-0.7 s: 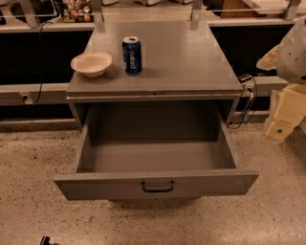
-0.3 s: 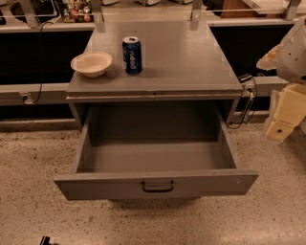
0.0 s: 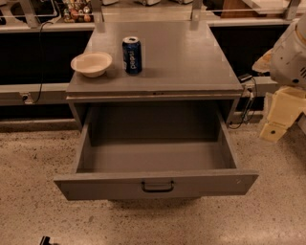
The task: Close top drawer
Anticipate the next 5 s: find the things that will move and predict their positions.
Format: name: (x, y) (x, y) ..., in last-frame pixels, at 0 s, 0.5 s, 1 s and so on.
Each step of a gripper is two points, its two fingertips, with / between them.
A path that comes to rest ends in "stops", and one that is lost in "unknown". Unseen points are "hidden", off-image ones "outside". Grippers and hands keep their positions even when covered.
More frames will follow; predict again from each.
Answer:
gray drawer with black handle: (156, 151) (156, 151) (156, 151) (156, 151) (156, 151) (156, 151) (156, 151) (156, 151) (156, 150) (156, 147) (155, 142)
robot gripper with tan fingers: (253, 68)/(263, 140) (231, 109)/(233, 168) (208, 153)/(208, 183) (202, 171)/(202, 182) (196, 194)/(197, 200) (196, 196)/(197, 203) (194, 198)/(196, 204) (192, 199)/(193, 204) (195, 194)/(196, 199) (195, 186)/(196, 191) (182, 178)/(183, 183)

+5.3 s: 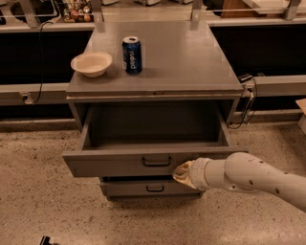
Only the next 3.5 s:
gray drawer with black handle: (155, 138) (155, 134) (154, 130) (154, 127) (154, 124) stops
robot gripper with tan fingers: (173, 173)/(174, 178) (165, 168)/(166, 172) (158, 162)/(159, 166) (155, 156)/(156, 160) (157, 150)/(157, 154) (158, 147)/(159, 151) stops

